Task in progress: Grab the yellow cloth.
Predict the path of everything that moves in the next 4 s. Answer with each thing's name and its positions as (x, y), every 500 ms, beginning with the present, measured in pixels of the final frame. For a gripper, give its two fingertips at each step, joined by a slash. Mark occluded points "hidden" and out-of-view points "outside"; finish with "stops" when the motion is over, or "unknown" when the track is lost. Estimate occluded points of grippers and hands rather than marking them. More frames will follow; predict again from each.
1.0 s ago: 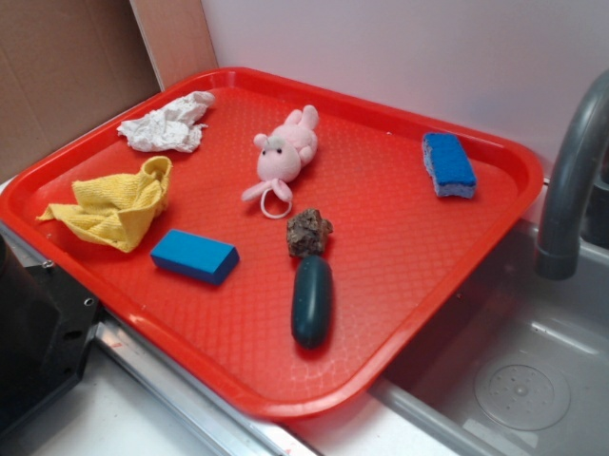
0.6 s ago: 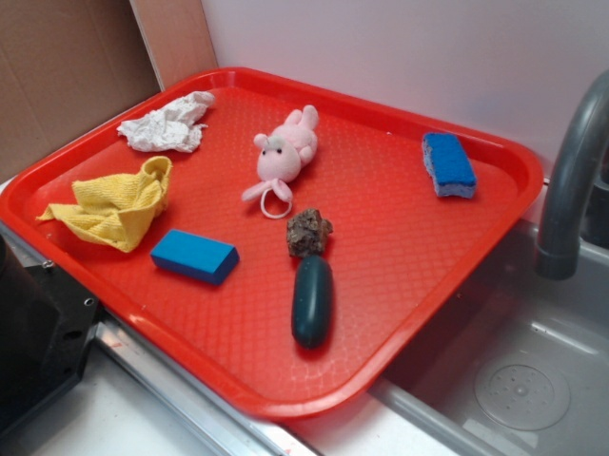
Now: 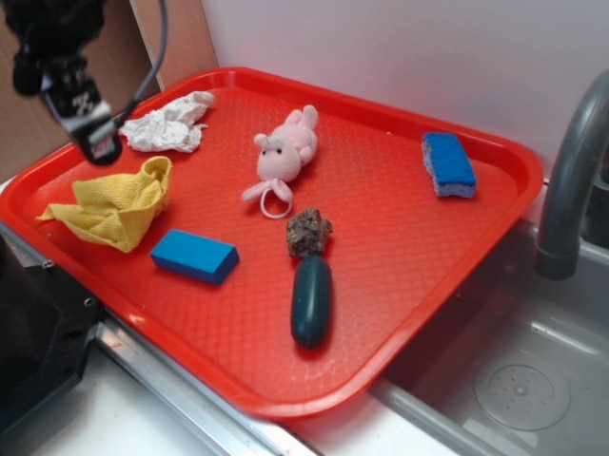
yellow cloth: (114, 206) (117, 209) (135, 216) (110, 184) (85, 152) (60, 120) hidden hidden (38, 2)
blue rectangular block: (194, 256) (194, 256) (198, 261) (212, 269) (226, 277) (241, 284) stops
robot's right gripper: (84, 121)/(115, 151) (88, 189)/(133, 205) (145, 214)/(174, 238) (151, 228)/(170, 246) (140, 222)/(151, 233) (81, 167)/(92, 175) (16, 19)/(34, 23) outside outside

